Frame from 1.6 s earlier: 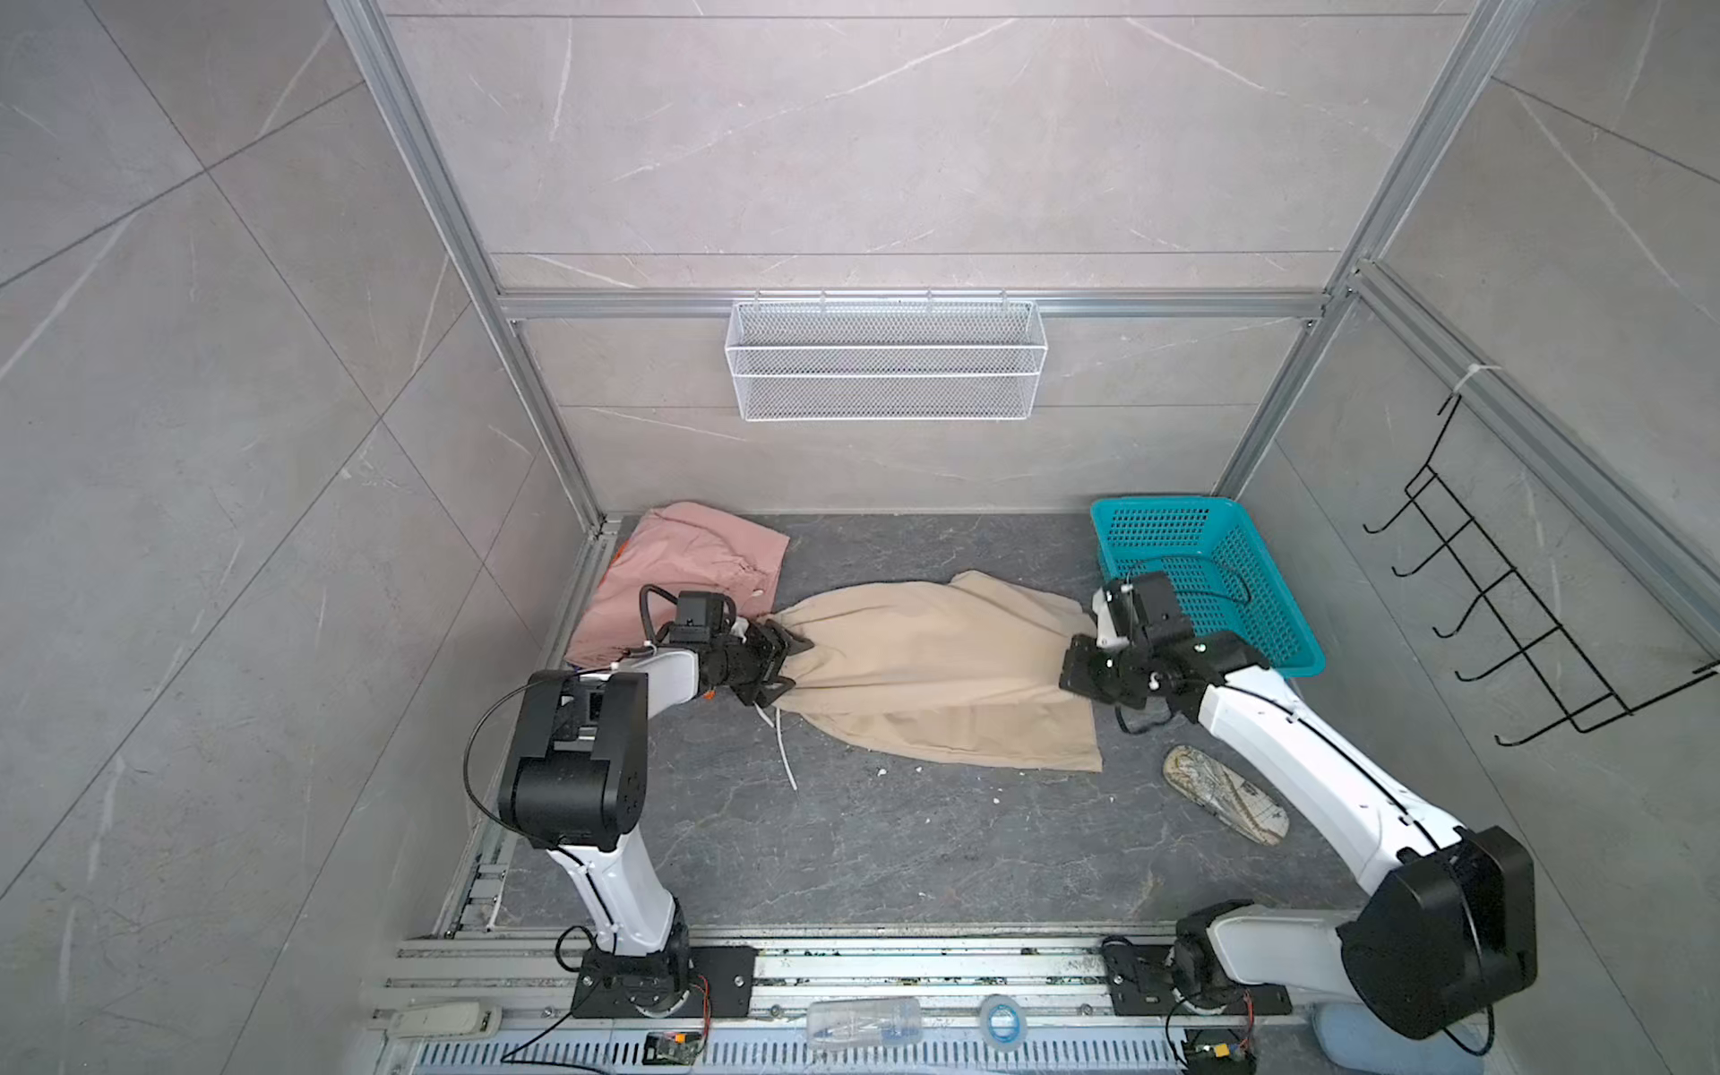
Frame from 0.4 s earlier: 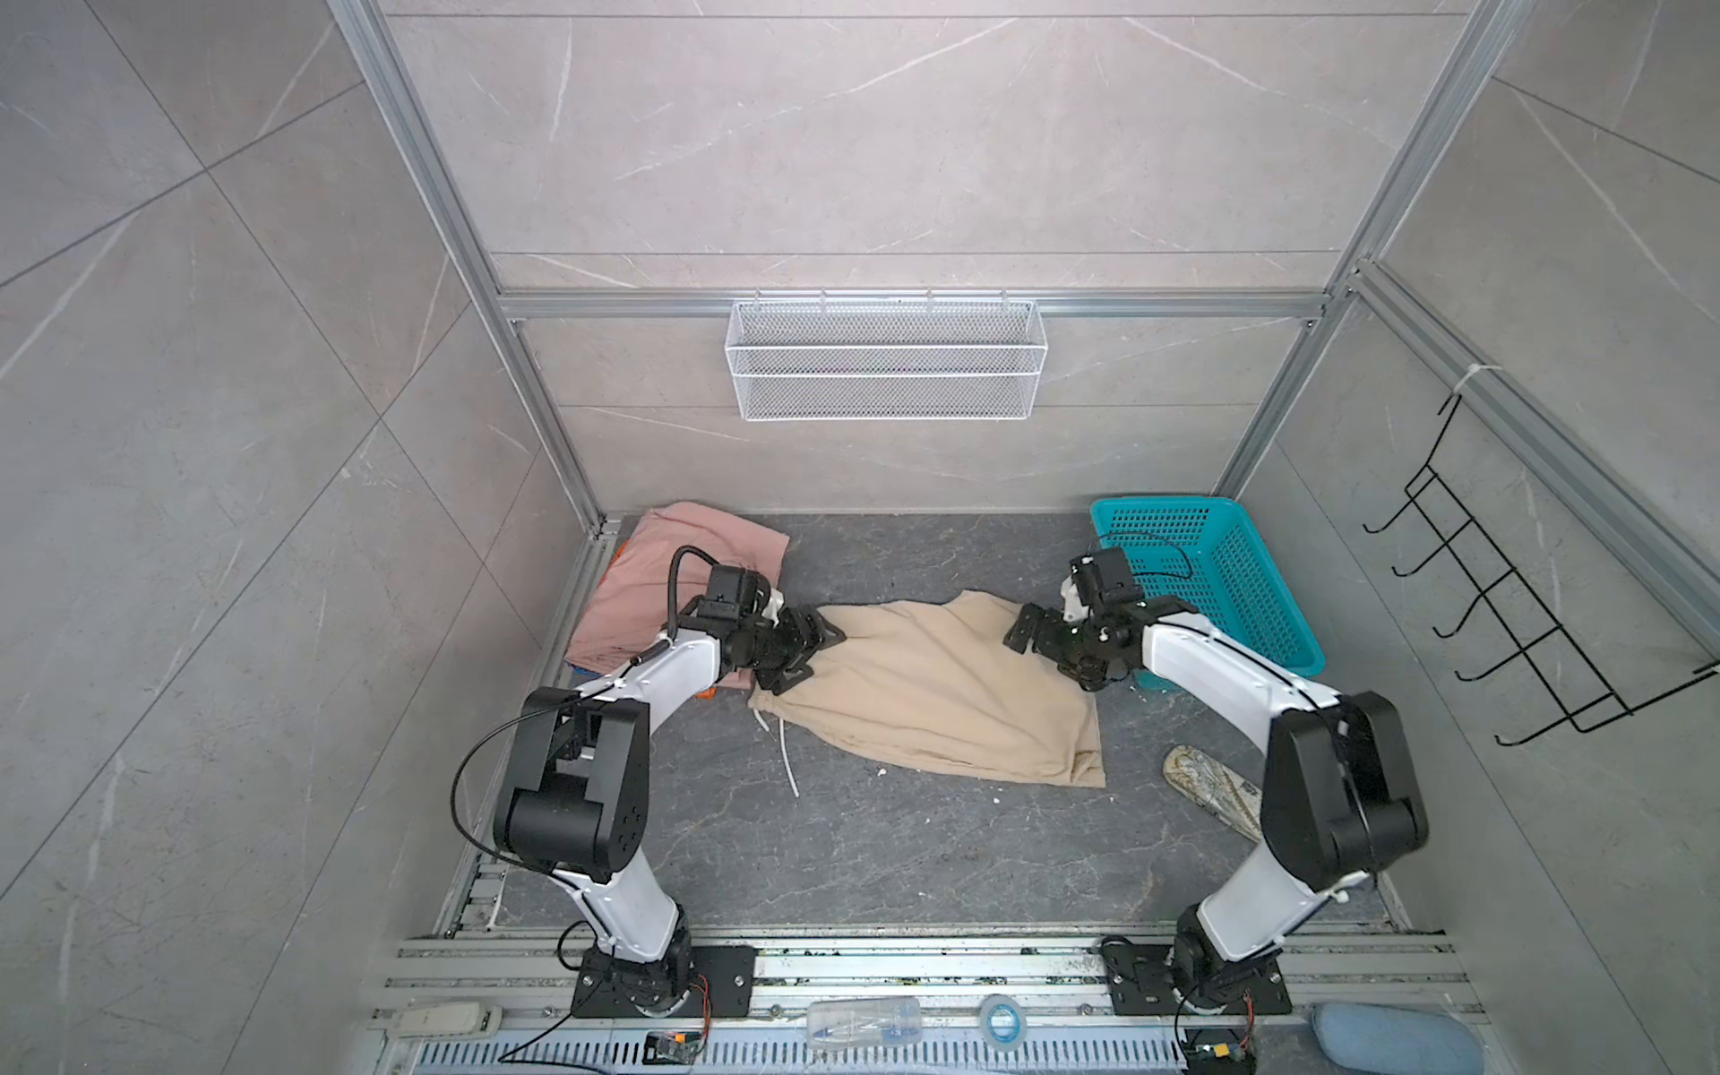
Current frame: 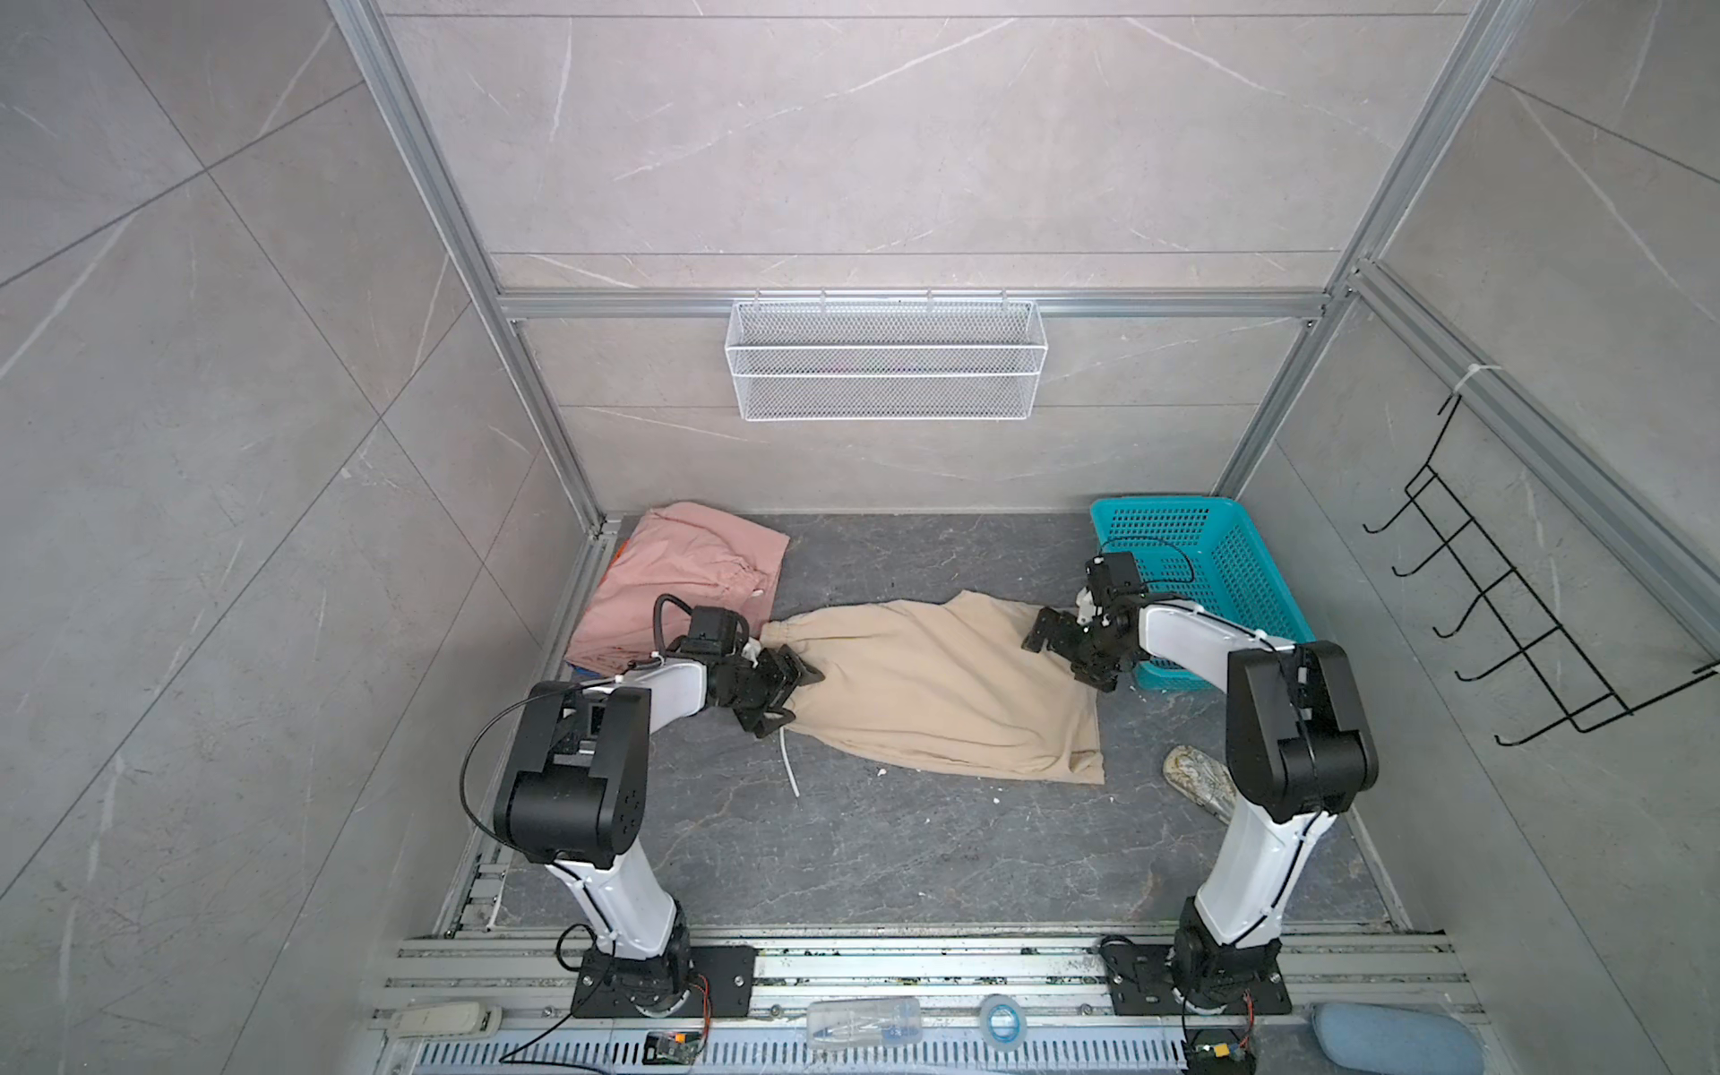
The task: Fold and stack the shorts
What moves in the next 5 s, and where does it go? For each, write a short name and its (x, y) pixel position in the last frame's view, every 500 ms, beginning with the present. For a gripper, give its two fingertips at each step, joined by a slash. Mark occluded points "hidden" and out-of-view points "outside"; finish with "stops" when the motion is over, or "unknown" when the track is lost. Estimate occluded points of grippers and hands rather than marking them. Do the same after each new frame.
robot's left gripper: (794, 716)/(822, 678) (802, 699)/(831, 662) (867, 663)/(899, 626) (850, 674)/(877, 629) (845, 673)/(871, 627) stops
robot's right gripper: (1023, 646)/(1074, 676) (1033, 612)/(1090, 635) (1041, 736)/(1100, 762) (1058, 736)/(1108, 764) (1077, 724)/(1109, 747) (1070, 729)/(1088, 744) (1068, 735)/(1070, 736) (1095, 761)/(1097, 763) (1090, 723)/(1114, 739) (1070, 698)/(1088, 712) (1062, 682)/(1079, 696)

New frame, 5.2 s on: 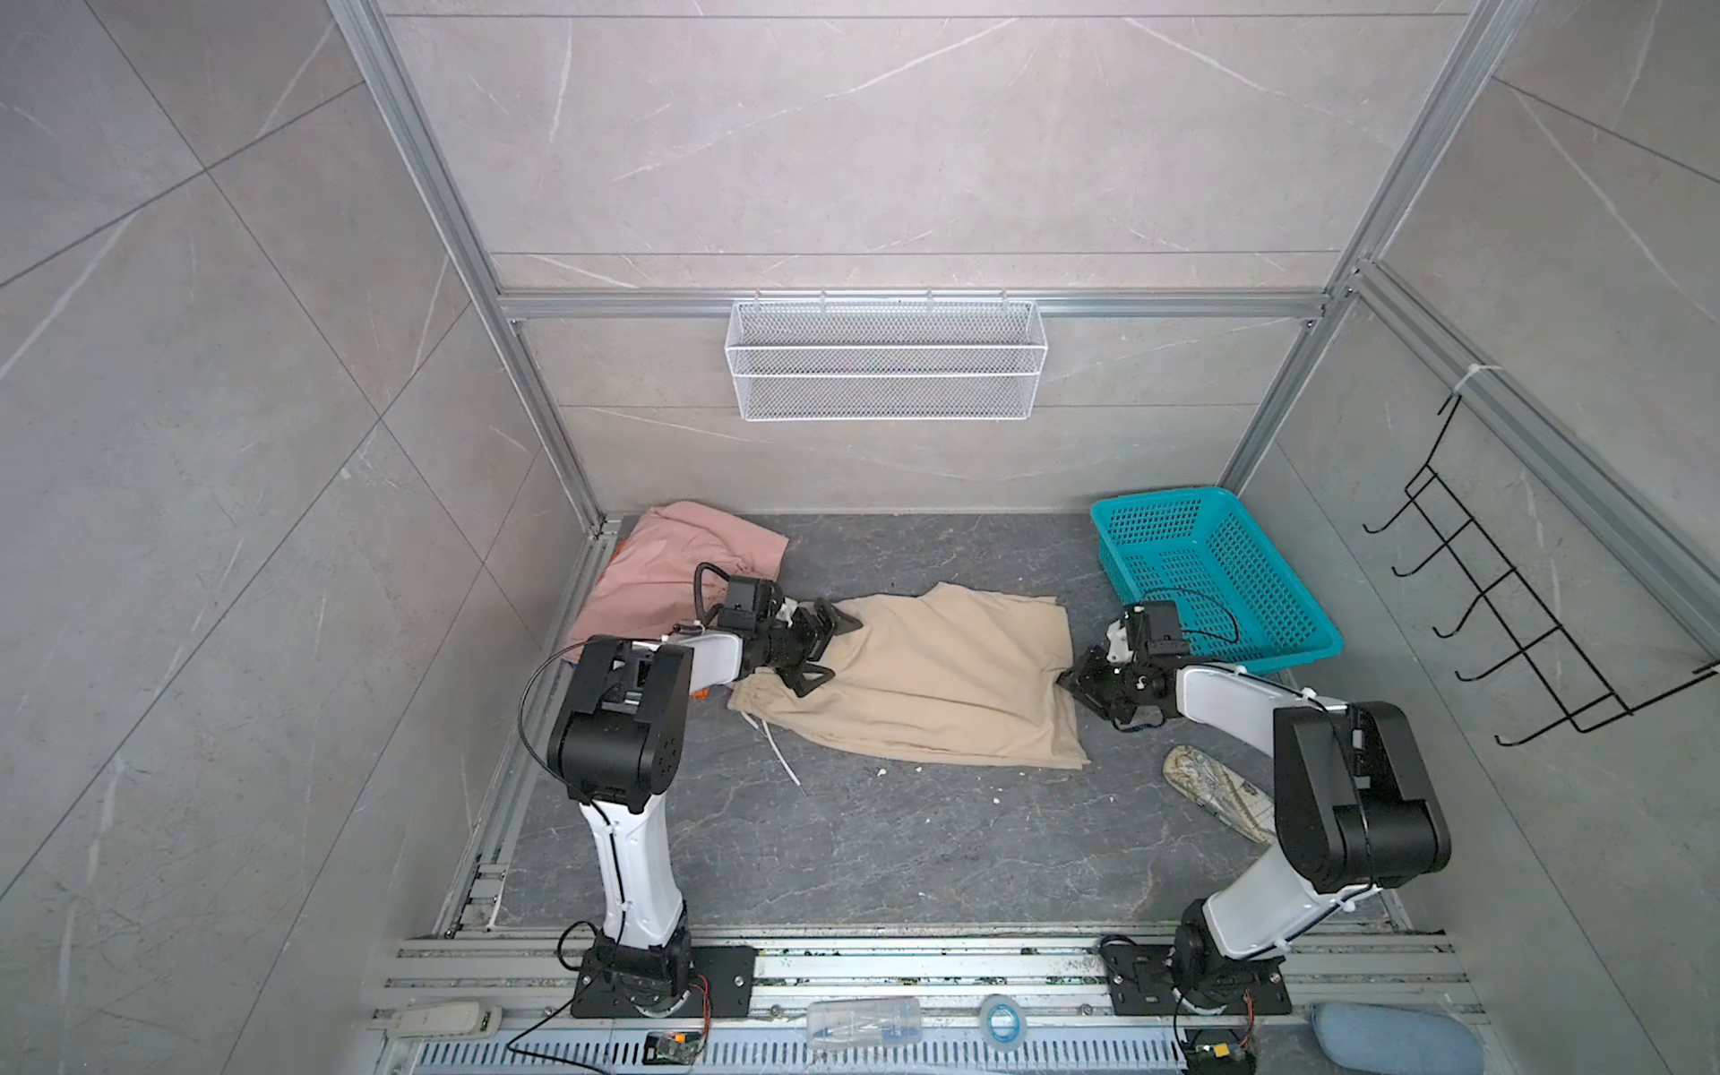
robot's left gripper: (833, 673)/(859, 626) (833, 673)/(859, 626) (798, 662)/(829, 614) (832, 715)/(869, 671) (760, 667)/(811, 635) (768, 694)/(820, 670) (798, 686)/(802, 686) (776, 659)/(780, 659) (776, 607)/(780, 608) (850, 601)/(855, 601) (896, 619)/(904, 617)
robot's right gripper: (1058, 679)/(1074, 693) (1085, 660)/(1115, 678) (995, 703)/(1039, 728) (1039, 688)/(1089, 720) (1040, 687)/(1094, 713) (1038, 687)/(1092, 714) (1036, 686)/(1090, 713) (1015, 698)/(1071, 721) (959, 702)/(1015, 716) (926, 700)/(983, 710) (920, 701)/(976, 712)

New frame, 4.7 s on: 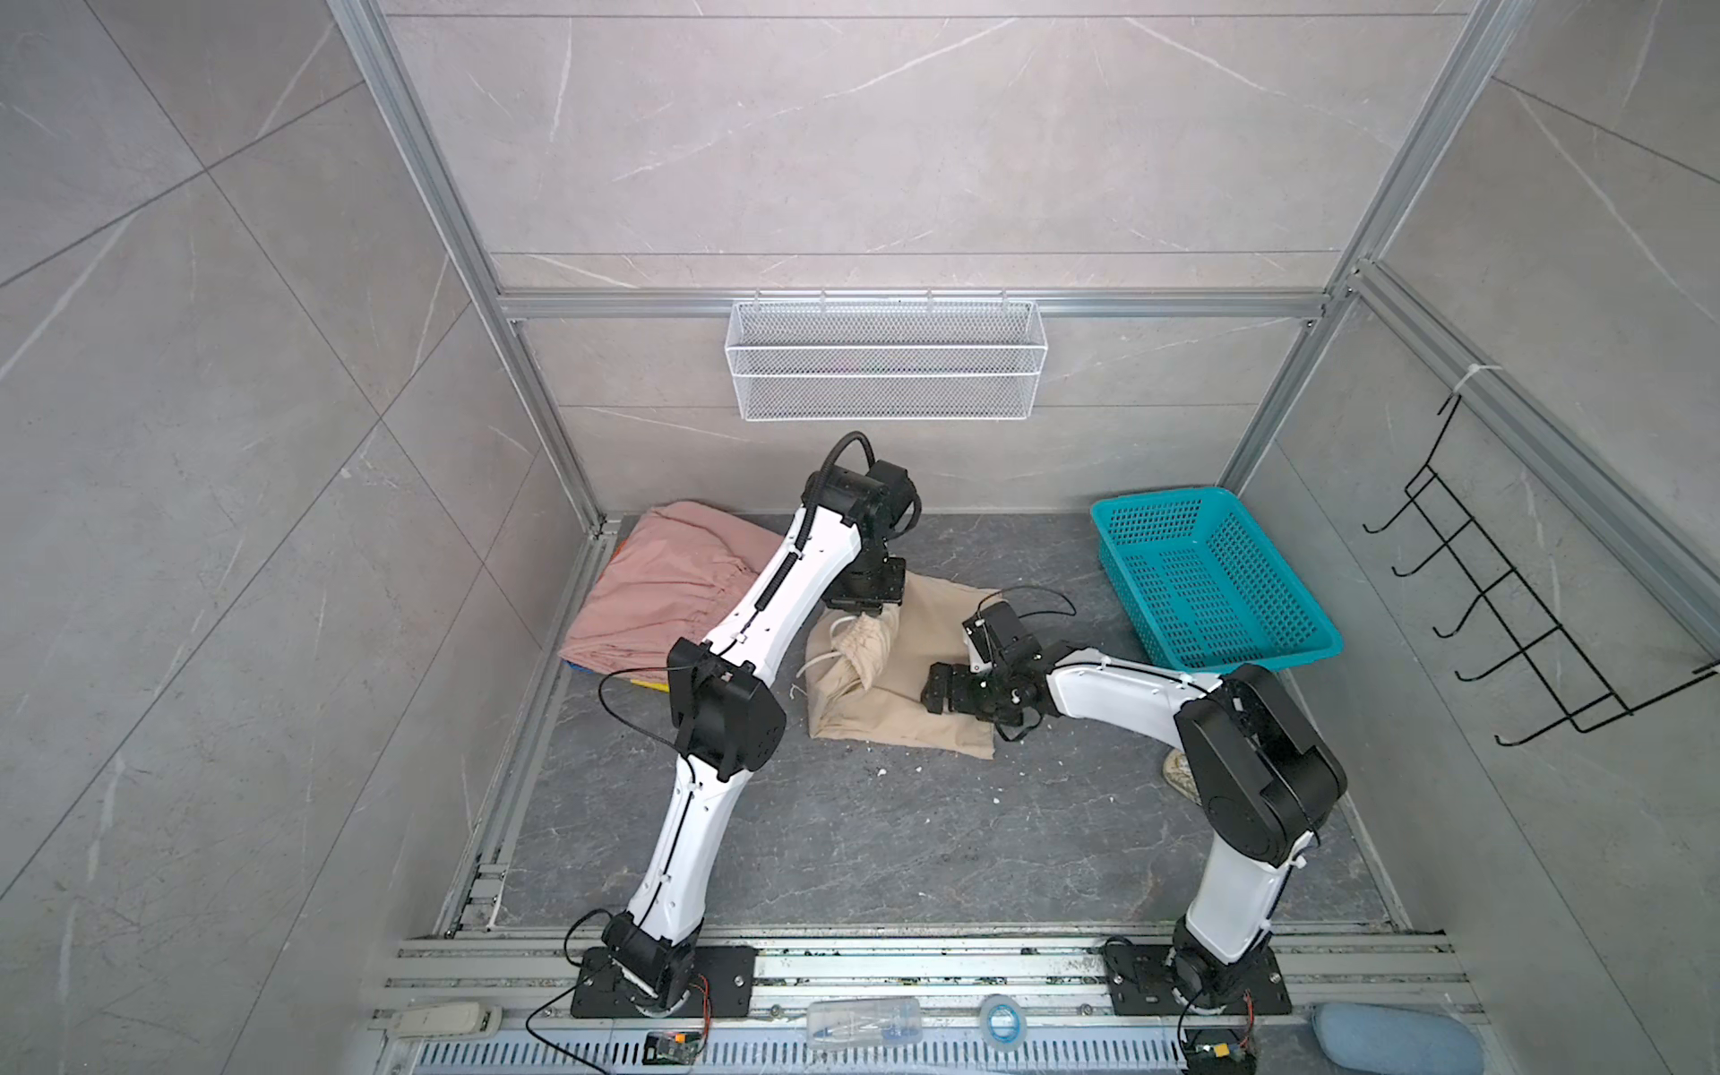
beige drawstring shorts: (900, 666) (907, 666) (914, 666) (919, 669) (927, 669) (927, 672) (926, 672) (914, 666) (790, 618) (743, 608) (694, 590)
robot's left gripper: (869, 615)/(873, 615) (896, 632)/(938, 621) (821, 577)/(861, 536) (852, 688)/(877, 638) (857, 696)/(881, 648) (837, 610)/(888, 588) (846, 673)/(886, 661) (843, 652)/(845, 652) (748, 564)/(750, 565) (705, 529)/(707, 531) (618, 557)/(621, 558)
robot's right gripper: (922, 700)/(979, 710) (927, 718)/(983, 729) (947, 651)/(1002, 670) (874, 650)/(925, 671) (971, 694)/(1023, 719) (990, 673)/(1046, 692) (991, 680)/(1048, 700) (991, 684)/(1047, 704) (984, 674)/(1038, 695) (973, 665)/(1025, 687) (967, 662)/(1018, 684)

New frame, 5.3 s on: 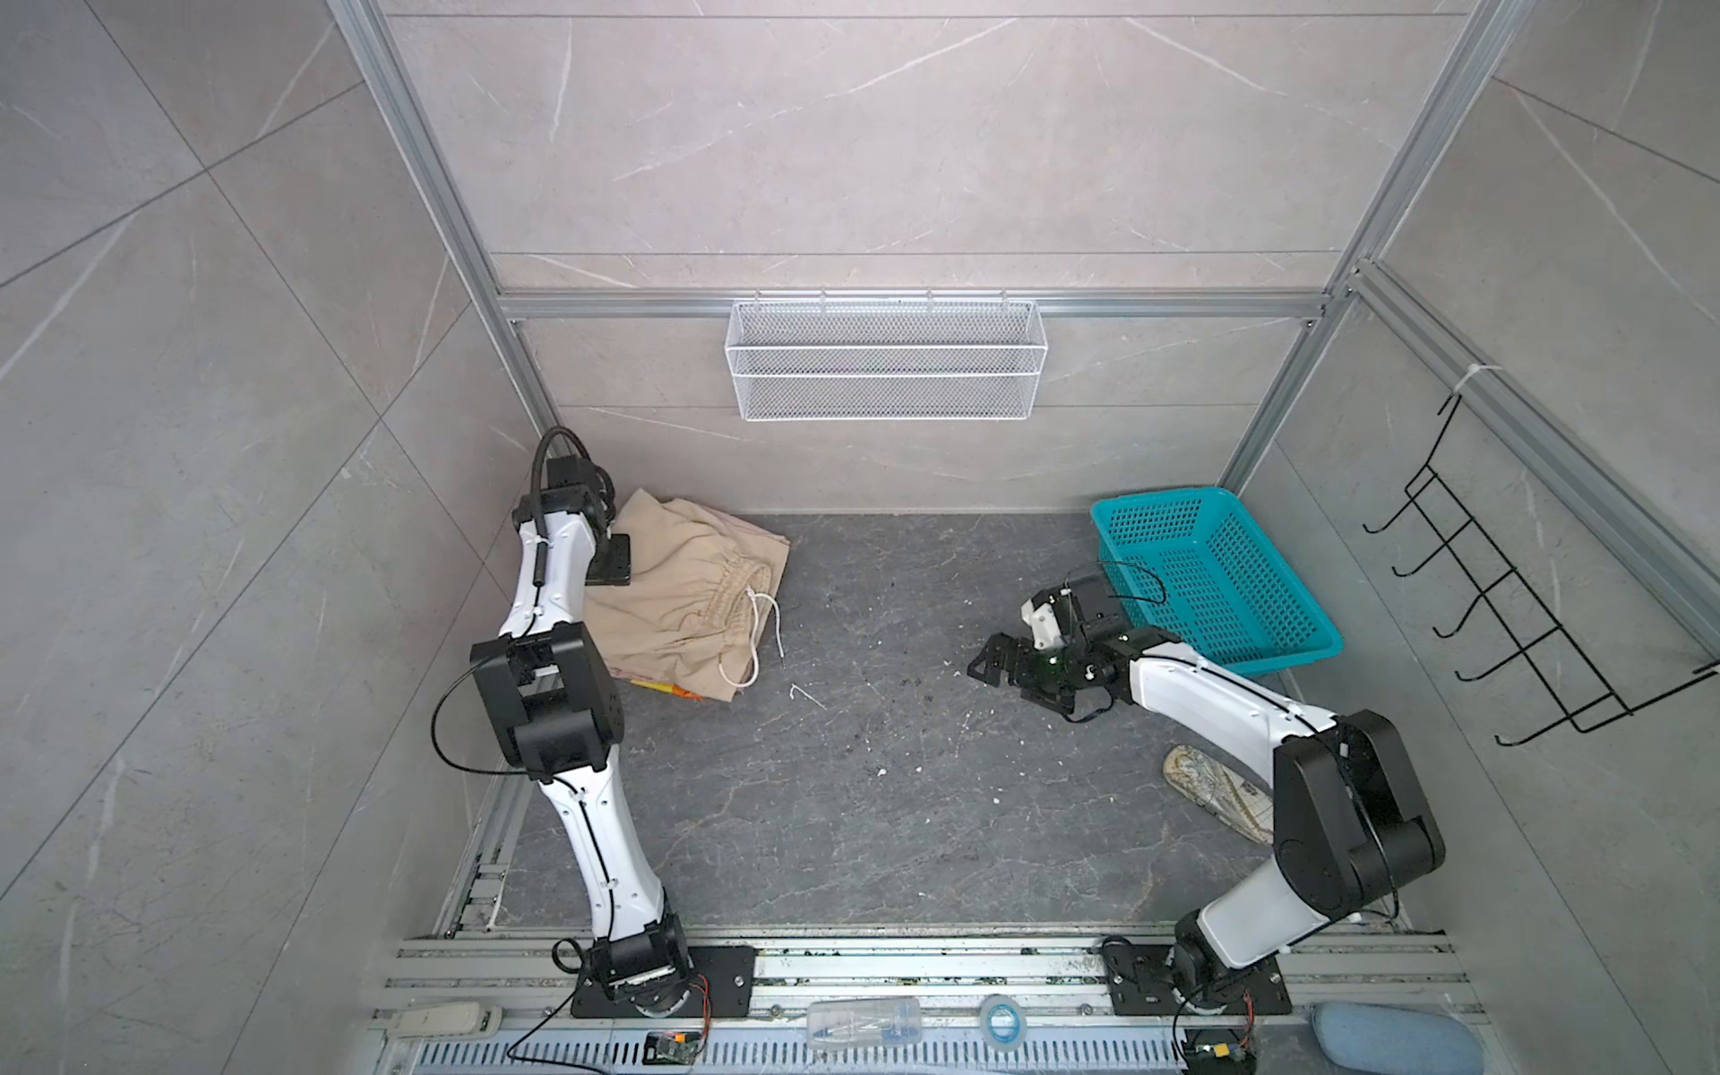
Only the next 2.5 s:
robot's left gripper: (583, 577)/(621, 575) (573, 557)/(645, 538) (613, 727)/(675, 697) (627, 689)/(689, 669) (651, 682)/(713, 672) (648, 678)/(712, 668)
robot's right gripper: (969, 670)/(1020, 692) (1073, 641)/(1142, 662) (1132, 680)/(1207, 698) (1098, 662)/(1169, 671) stops

